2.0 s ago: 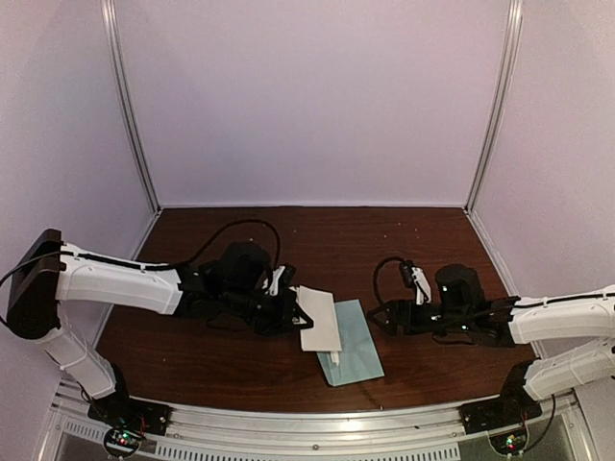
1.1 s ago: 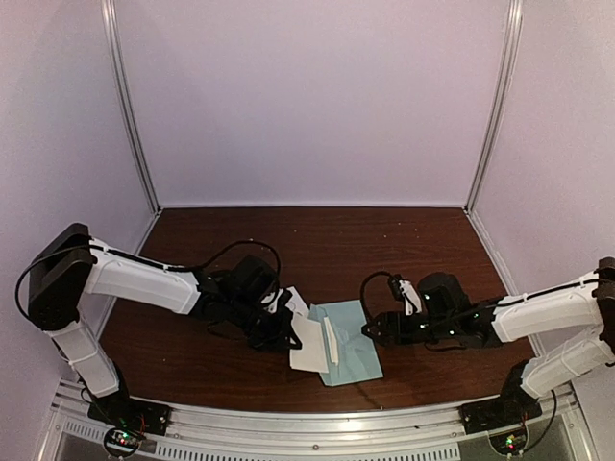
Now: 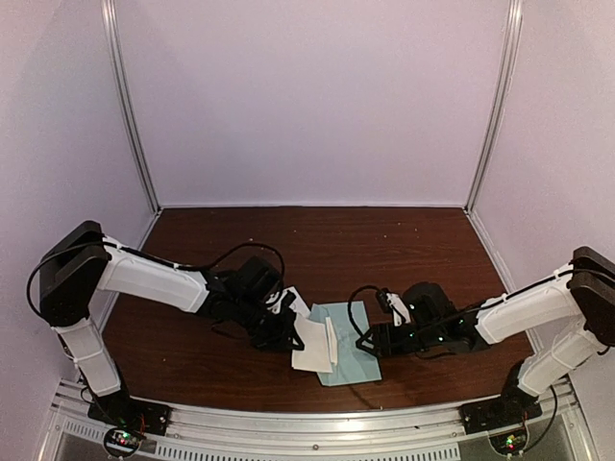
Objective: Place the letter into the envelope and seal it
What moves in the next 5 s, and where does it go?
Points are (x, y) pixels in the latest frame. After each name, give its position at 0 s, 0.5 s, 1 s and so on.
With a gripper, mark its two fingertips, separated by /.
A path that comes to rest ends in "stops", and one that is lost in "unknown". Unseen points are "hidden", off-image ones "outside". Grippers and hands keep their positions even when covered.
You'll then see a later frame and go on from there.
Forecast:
light blue envelope: (344, 343) (339, 341) (336, 339) (333, 336) (331, 334) (326, 334) (325, 334) stops
robot's left gripper: (302, 347)/(302, 347) (306, 346)/(306, 346) (311, 346)/(311, 346) (317, 341)/(317, 341) (315, 336)/(319, 336) (301, 331)/(318, 331) (296, 328)/(314, 330) (297, 326)/(310, 328) (293, 325)/(305, 328) (299, 328)/(302, 329) (306, 329)/(307, 330)
robot's right gripper: (356, 345)/(373, 345) (353, 346)/(369, 345) (351, 346)/(366, 346) (347, 345)/(362, 344) (346, 345)/(362, 344) (351, 342)/(367, 340) (350, 341)/(367, 340) (348, 341)/(363, 341) (344, 339)/(359, 338) (342, 337)/(356, 337) (339, 335)/(353, 335)

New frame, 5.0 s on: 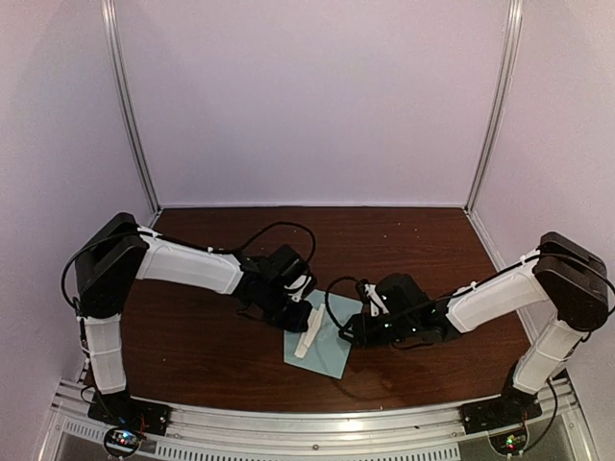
folded white letter: (316, 334) (322, 335) (328, 335) (342, 337) (347, 341) stops
light blue envelope: (321, 333) (322, 333) (326, 333) (337, 336) (346, 340) stops
white sticker sheet: hidden hidden hidden hidden (291, 306) (291, 306) (291, 306) (291, 306) (290, 306) (280, 315) (261, 345)
round red seal sticker: hidden hidden hidden hidden hidden (282, 297) (282, 297) (282, 297) (280, 297) (272, 304) (258, 332)
robot's left gripper: (306, 329)/(307, 330) (311, 331)/(312, 331) (315, 331)/(317, 331) (329, 339)/(331, 339) (323, 325)/(332, 327) (280, 260)/(303, 261) (249, 268)/(271, 265) (249, 279)/(268, 276) (244, 278)/(264, 276) (236, 280)/(257, 278) (219, 288)/(241, 285)
robot's right gripper: (339, 335)/(353, 335) (339, 335)/(352, 335) (341, 333)/(355, 333) (353, 329)/(367, 329) (366, 317)/(384, 317) (378, 290)/(406, 288) (352, 284)/(375, 280) (296, 293)/(314, 289) (280, 311)/(296, 305) (268, 324)/(282, 313) (255, 367)/(262, 351)

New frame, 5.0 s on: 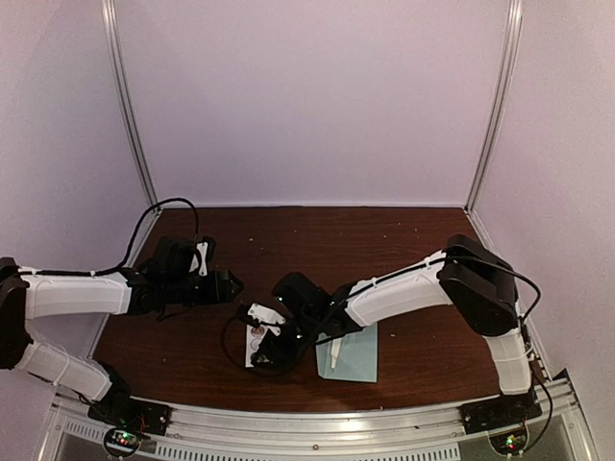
folded white letter: (348, 341) (348, 341) (348, 341) (350, 340) (353, 339) (355, 339) (355, 339) (356, 339) (359, 337) stops
light blue envelope: (347, 340) (347, 340) (347, 340) (350, 339) (353, 338) (355, 338) (355, 338) (356, 338) stops
white sticker sheet: (260, 345) (264, 352) (264, 352) (262, 339) (258, 328) (257, 325) (257, 325) (259, 325) (267, 325) stops
round red seal sticker: (258, 331) (260, 338) (260, 338) (255, 327) (247, 319) (244, 318) (244, 318) (245, 319) (252, 325) stops
robot's left gripper: (220, 288)/(242, 285) (220, 290)/(241, 287) (228, 298)/(249, 296) (230, 299)/(251, 296) (231, 300)/(251, 298) (229, 304)/(250, 300) (235, 309)/(255, 306) (241, 315)/(259, 311) (246, 328)/(262, 324) (241, 328)/(258, 324) (239, 326)/(249, 324)
robot's right gripper: (254, 365)/(262, 349) (255, 366)/(265, 351) (260, 387)/(271, 375) (263, 370)/(277, 359) (269, 333)/(284, 326) (271, 344)/(286, 336) (266, 341)/(281, 334) (270, 327)/(286, 323) (277, 313)/(293, 310) (283, 307)/(299, 302) (268, 310)/(282, 308)

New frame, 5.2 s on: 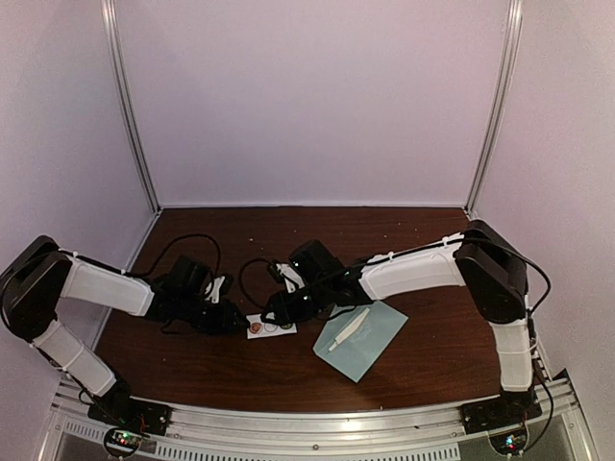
white sticker sheet: (271, 325) (271, 325) (271, 325) (271, 325) (271, 324) (272, 322) (274, 320) (276, 319) (273, 320) (238, 314) (222, 311)
round red seal sticker: (255, 327) (255, 327) (255, 327) (255, 327) (255, 327) (256, 326) (259, 323) (261, 321) (261, 326) (251, 313) (252, 310)
robot's left gripper: (241, 327)/(249, 325) (245, 326)/(248, 326) (247, 325)/(248, 325) (248, 325)/(249, 325) (248, 325)/(249, 325) (248, 325)/(249, 325) (248, 325)/(249, 325) (248, 325)/(249, 325) (246, 320)/(247, 320) (225, 297)/(241, 291) (231, 306)/(247, 298)
robot's right gripper: (263, 318)/(275, 317) (259, 324)/(268, 323) (257, 324)/(263, 323) (257, 325)/(262, 325) (257, 326)/(261, 326) (255, 323)/(260, 323) (259, 319)/(265, 318) (263, 316)/(268, 315) (263, 319)/(263, 319) (252, 302)/(252, 302) (253, 304)/(253, 304)

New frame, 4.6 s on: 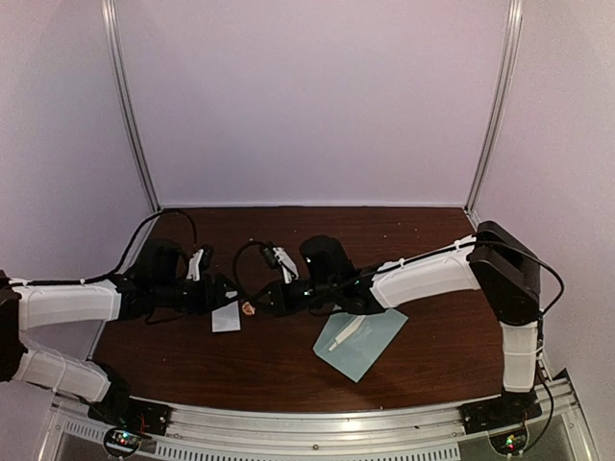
round red seal sticker: (248, 308) (253, 311) (303, 288) (357, 278) (374, 280) (374, 281) (376, 283) (377, 288) (378, 293) (380, 302) (376, 320)
robot's left gripper: (229, 301)/(244, 293) (229, 303)/(245, 296) (253, 291)/(268, 290) (303, 306)/(313, 306) (314, 315)/(321, 316) (323, 323)/(329, 323) (334, 323)/(338, 323) (346, 322)/(347, 322) (353, 333)/(353, 333) (355, 337)/(355, 337) (355, 339)/(355, 339)
robot's right gripper: (252, 301)/(252, 301) (255, 305)/(255, 305) (302, 279)/(302, 279) (367, 270)/(367, 270) (378, 274)/(378, 274) (379, 274)/(379, 274) (380, 276)/(380, 276) (381, 279)/(381, 279) (381, 281)/(381, 281) (385, 295)/(385, 295) (379, 315)/(379, 315)

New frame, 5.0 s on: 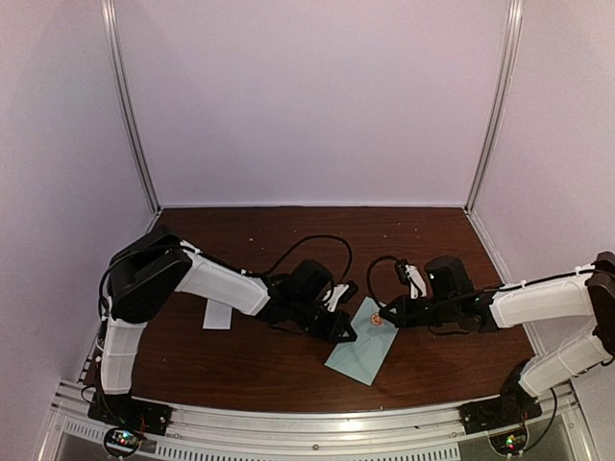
round red seal sticker: (377, 319) (373, 334) (371, 336) (370, 336) (370, 337) (372, 337) (372, 334) (373, 323) (375, 325) (373, 332) (373, 335)
robot's left gripper: (355, 339)/(355, 339) (355, 339)/(355, 339) (355, 339)/(355, 339) (355, 339)/(355, 339) (359, 336)/(359, 336) (364, 335)/(364, 335) (364, 335)/(364, 335) (359, 326)/(359, 326) (360, 335)/(360, 335) stops
robot's right gripper: (379, 314)/(379, 314) (374, 330)/(374, 330) (374, 332)/(374, 332) (372, 332)/(372, 332) (372, 332)/(372, 332) (372, 333)/(372, 333) (373, 327)/(373, 327) (376, 317)/(376, 317) (377, 319)/(377, 319) (374, 328)/(374, 328) (374, 330)/(374, 330)

